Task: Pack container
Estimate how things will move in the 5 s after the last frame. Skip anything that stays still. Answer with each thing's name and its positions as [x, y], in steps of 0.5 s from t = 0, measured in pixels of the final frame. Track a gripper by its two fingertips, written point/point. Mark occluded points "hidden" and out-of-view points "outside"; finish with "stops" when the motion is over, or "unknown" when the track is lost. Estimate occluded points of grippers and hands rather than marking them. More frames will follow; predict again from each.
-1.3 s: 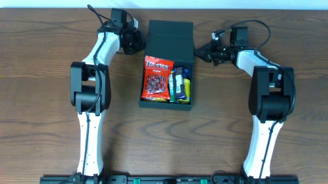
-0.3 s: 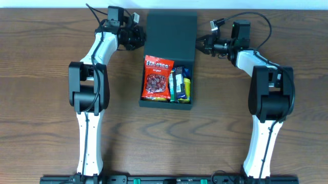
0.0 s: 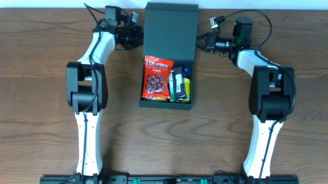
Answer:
dark green box lid: [170, 32] [170, 31] [171, 31] [171, 30] [171, 31] [171, 33] [170, 37] [167, 83] stops
robot's left gripper: [149, 38]/[149, 38] [143, 21]/[143, 20] [145, 18]/[145, 18] [141, 28]/[142, 28] [140, 34]/[140, 34] [140, 38]/[140, 38] [138, 43]/[139, 43] [134, 41]/[134, 41] [126, 40]/[126, 40] [112, 35]/[113, 35] [110, 39]/[110, 40]
robot's right gripper: [190, 40]/[190, 40] [191, 29]/[191, 29] [192, 25]/[192, 25] [192, 25]/[192, 25] [192, 25]/[192, 25] [193, 24]/[193, 24] [193, 24]/[193, 24] [193, 24]/[193, 24] [197, 23]/[197, 23] [209, 37]/[209, 37] [240, 51]/[240, 51]

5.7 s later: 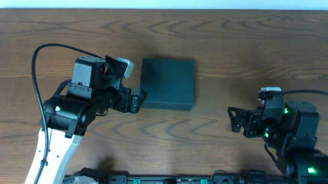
robot's left gripper: [122, 87]/[146, 95] [121, 88]/[145, 95] [98, 95]/[126, 101] [80, 116]/[107, 115] [83, 122]/[108, 120] stops
robot's right gripper: [229, 109]/[256, 108] [229, 109]/[257, 109] [230, 109]/[257, 109] [229, 110]/[257, 109] [229, 110]/[257, 109] [229, 110]/[257, 109] [229, 110]/[257, 110] [230, 119]/[257, 118] [225, 125]/[250, 125] stops

